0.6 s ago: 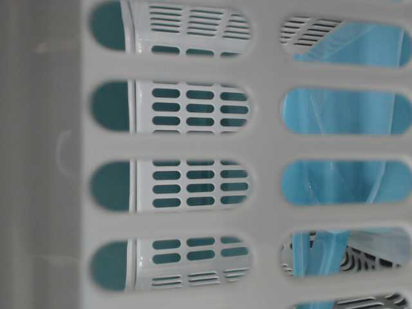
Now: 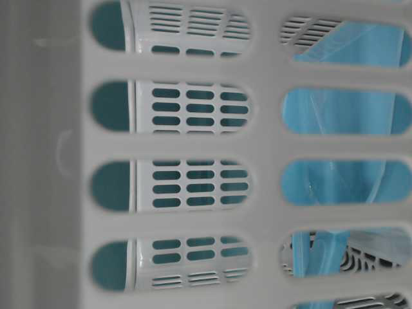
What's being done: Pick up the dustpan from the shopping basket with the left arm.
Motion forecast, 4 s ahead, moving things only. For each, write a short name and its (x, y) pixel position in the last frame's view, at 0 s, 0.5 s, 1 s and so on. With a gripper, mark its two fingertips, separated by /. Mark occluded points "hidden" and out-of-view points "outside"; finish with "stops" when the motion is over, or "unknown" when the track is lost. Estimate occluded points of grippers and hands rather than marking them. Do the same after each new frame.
blue plastic dustpan: (348, 145) (348, 145) (348, 145) (348, 145) (348, 145) (304, 144) hidden hidden hidden
black robot gripper: outside outside (108, 252)/(97, 232) (255, 267)/(248, 244) (347, 281)/(330, 253) (287, 268)/(276, 250) outside outside outside

